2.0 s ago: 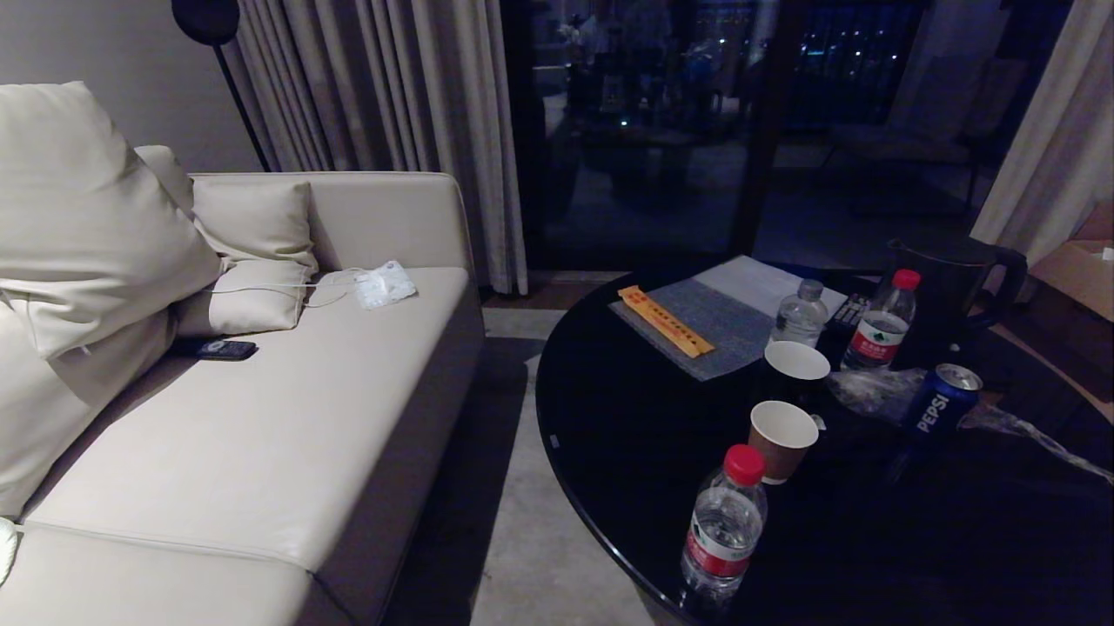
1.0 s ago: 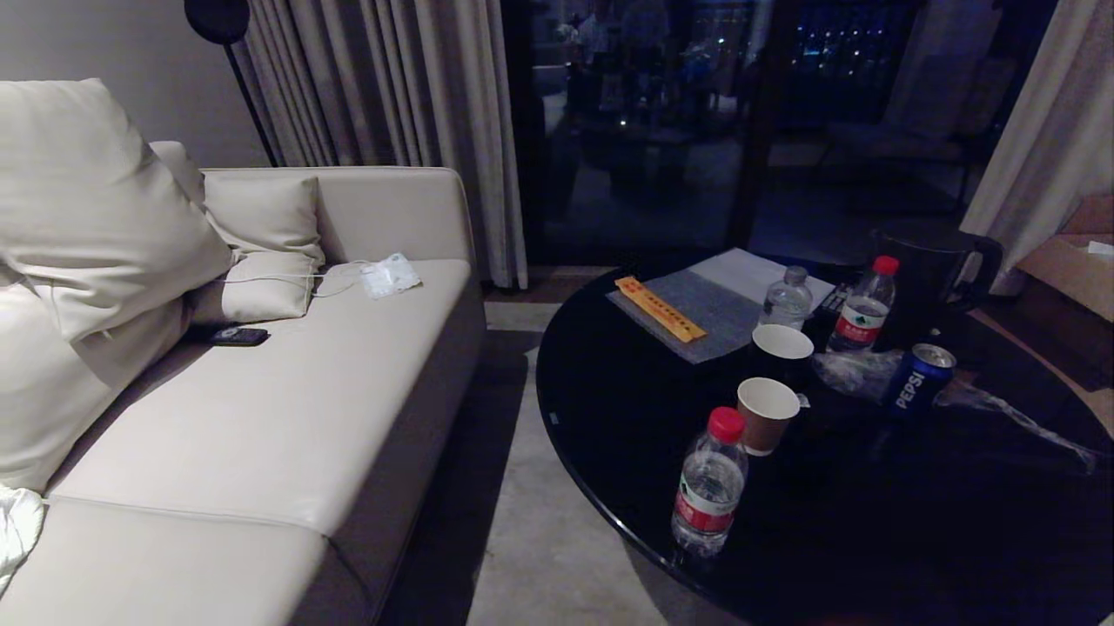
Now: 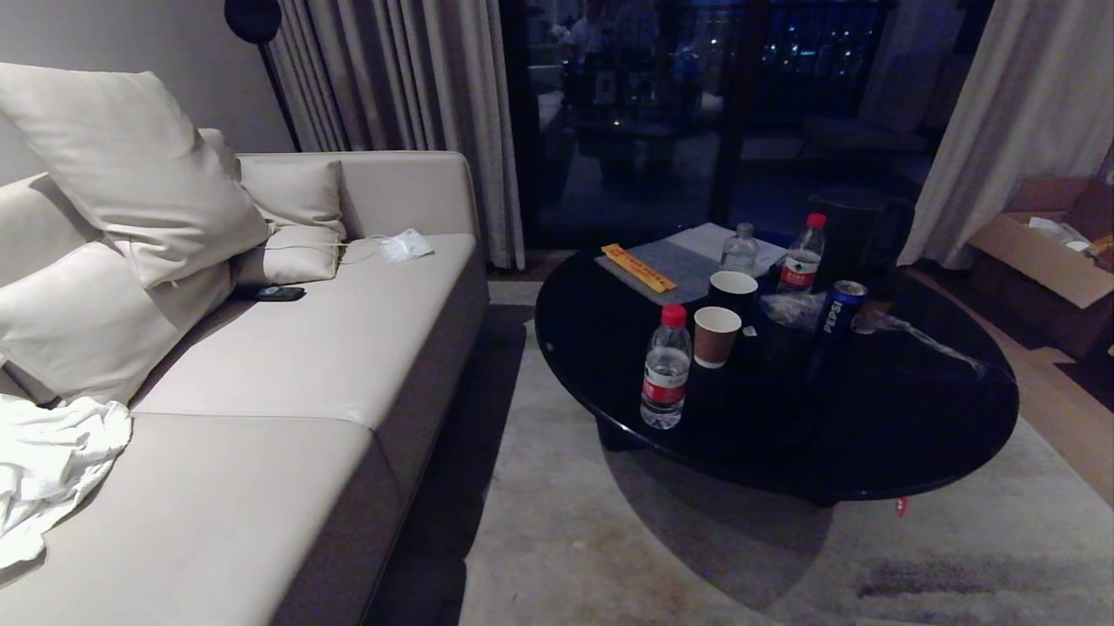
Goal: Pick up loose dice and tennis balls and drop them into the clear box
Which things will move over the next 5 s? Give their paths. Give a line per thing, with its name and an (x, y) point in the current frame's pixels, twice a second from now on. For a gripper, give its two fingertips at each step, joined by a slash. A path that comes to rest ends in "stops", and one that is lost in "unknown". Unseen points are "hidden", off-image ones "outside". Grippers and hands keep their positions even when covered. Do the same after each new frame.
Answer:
clear plastic lid: hidden (889, 616) (868, 582) (848, 543) (843, 533) (811, 518) (726, 484) (628, 465) (537, 468) (490, 475) (480, 467)

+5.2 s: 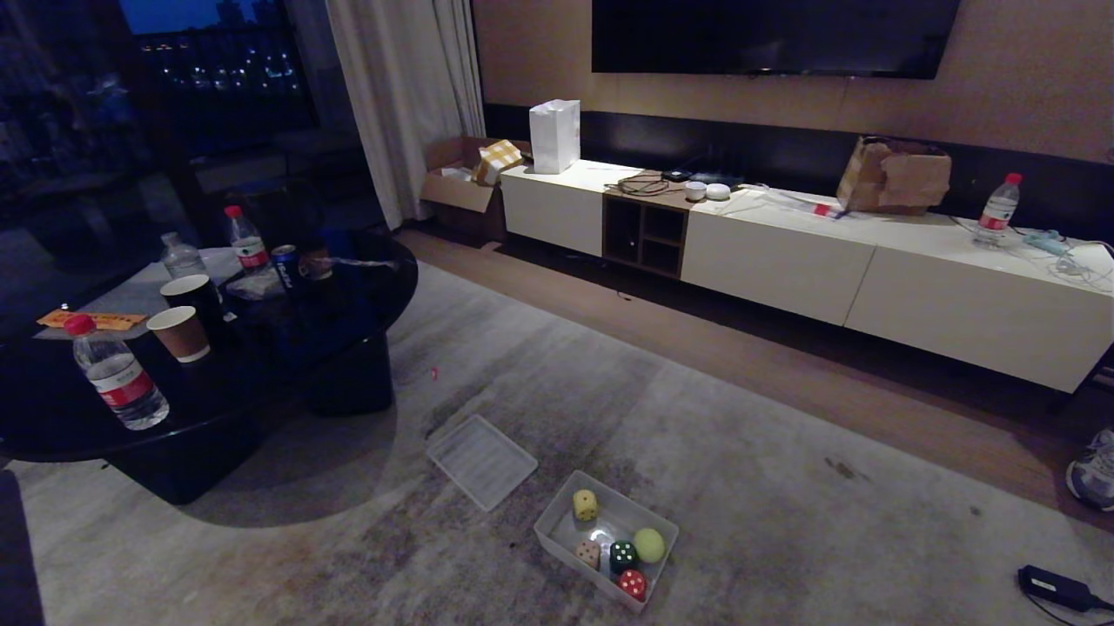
clear plastic lid: (480, 461) (479, 439) (477, 416) (474, 392) (470, 364) (463, 336) (457, 308) (449, 278) (438, 246) (425, 211) (411, 178)

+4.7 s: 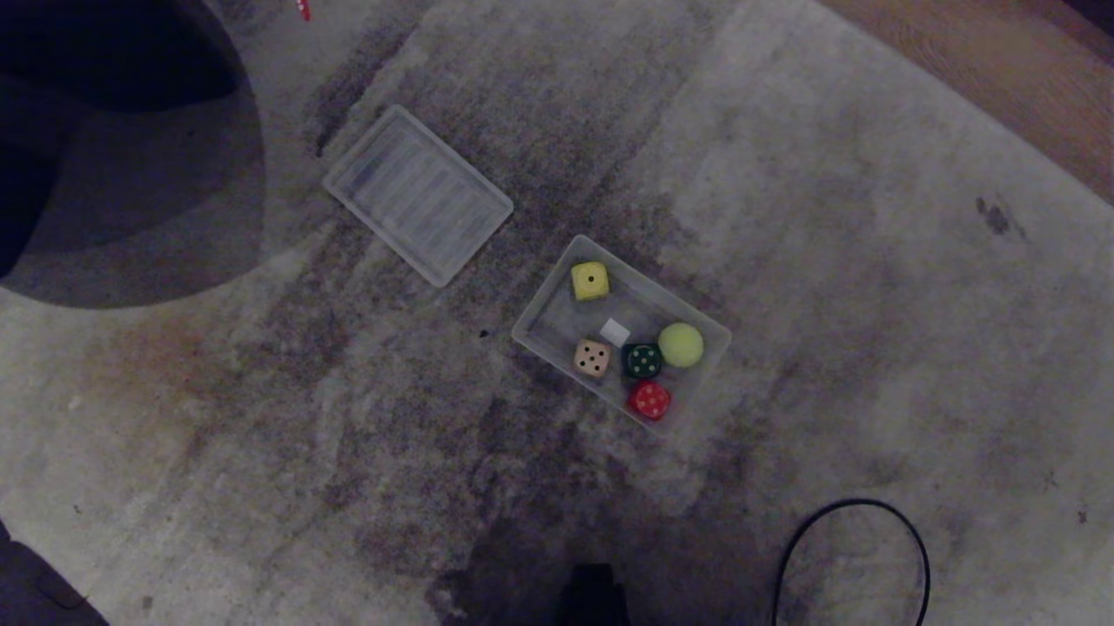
yellow-green tennis ball: hidden hidden hidden (996, 489) (790, 374) (704, 348) (623, 303) stops
clear plastic lid: (418, 195) (407, 170) stops
robot's right gripper: outside outside outside (949, 473)/(995, 488) (752, 356)/(781, 376) (668, 327)/(695, 345) (654, 323)/(692, 346) (698, 322)/(735, 347) (852, 466)/(854, 466) (1014, 614)/(1015, 614) outside

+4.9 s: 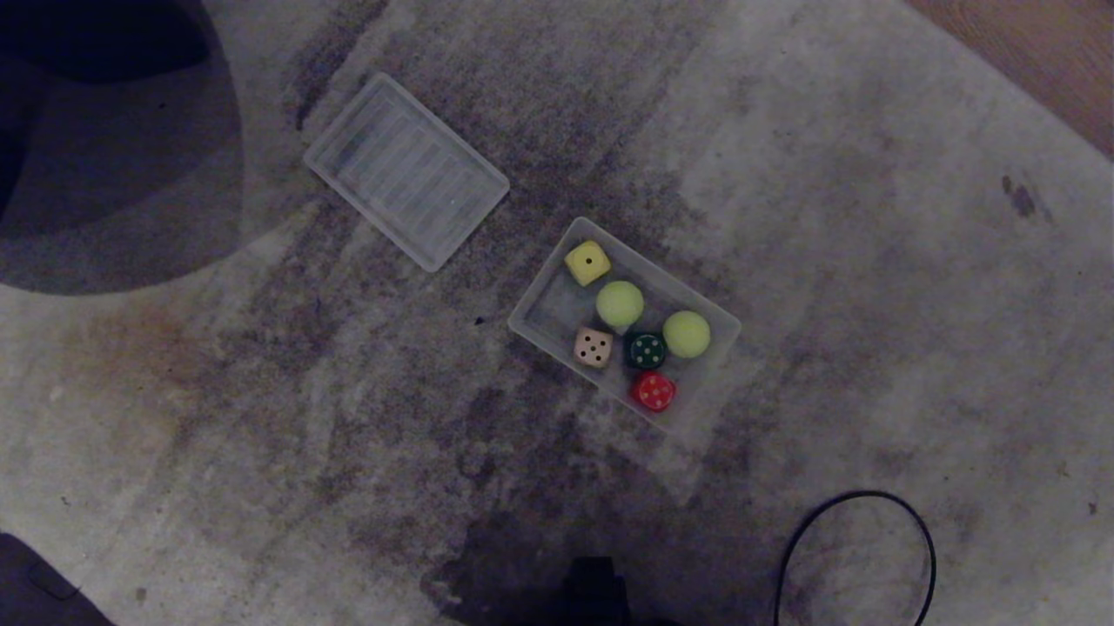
yellow-green tennis ball: (620, 303) (620, 303) (620, 303) (662, 310) (704, 317) (763, 334) (881, 392) (953, 446) (951, 444) (951, 469) (952, 512)
clear plastic lid: (407, 170) (407, 170) (407, 170) (460, 161) (513, 152) (590, 146) (755, 164) (866, 198) (864, 196) (865, 220) (866, 262)

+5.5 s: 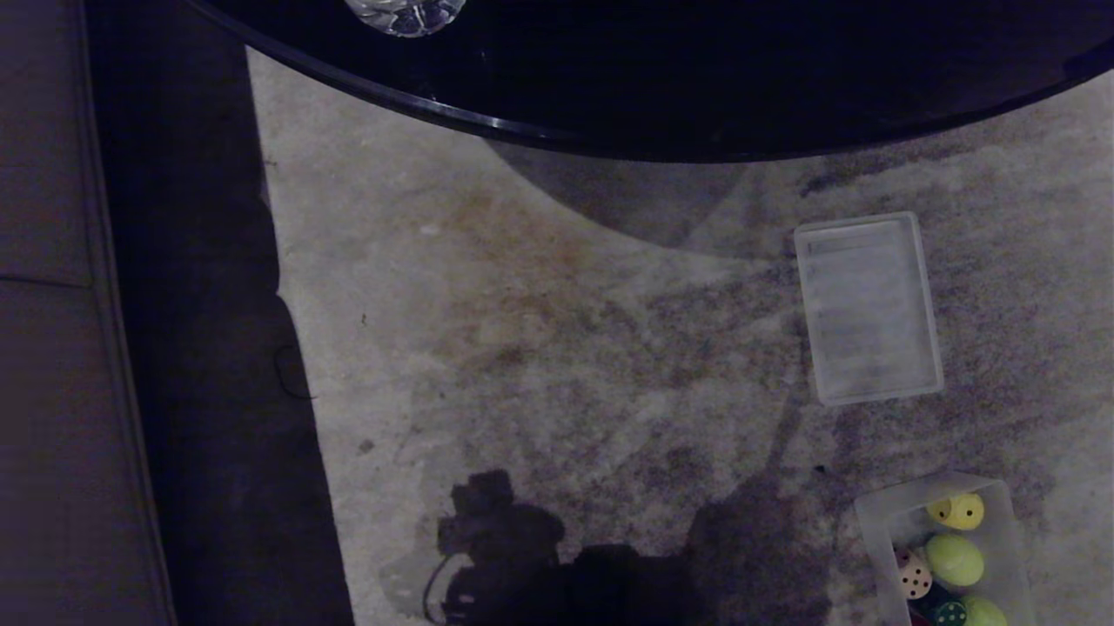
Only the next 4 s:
robot's right gripper: outside outside outside (959, 412)/(961, 412) (886, 392)/(897, 395) (831, 403)/(877, 410) (813, 419)/(868, 409) (791, 415)/(845, 394) (785, 417)/(837, 392)

